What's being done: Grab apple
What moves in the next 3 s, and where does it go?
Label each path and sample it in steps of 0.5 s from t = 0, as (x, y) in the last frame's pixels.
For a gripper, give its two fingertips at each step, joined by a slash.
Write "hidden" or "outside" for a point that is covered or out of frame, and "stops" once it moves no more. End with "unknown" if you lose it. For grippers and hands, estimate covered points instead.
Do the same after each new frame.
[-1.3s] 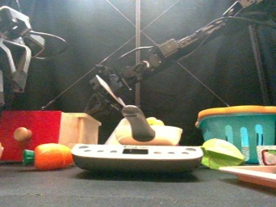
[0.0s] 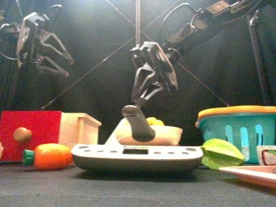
robot's left gripper: (64, 72)/(69, 57) (60, 83)/(66, 71) (59, 85)/(65, 74) (58, 86)/(64, 76) (57, 89)/(63, 79) stops
robot's right gripper: (134, 91)/(142, 102) (149, 101)/(161, 113) (157, 102)/(170, 111) (160, 120)/(171, 122) (163, 138)/(173, 137) (164, 144)/(174, 142) (165, 145)/(174, 144)

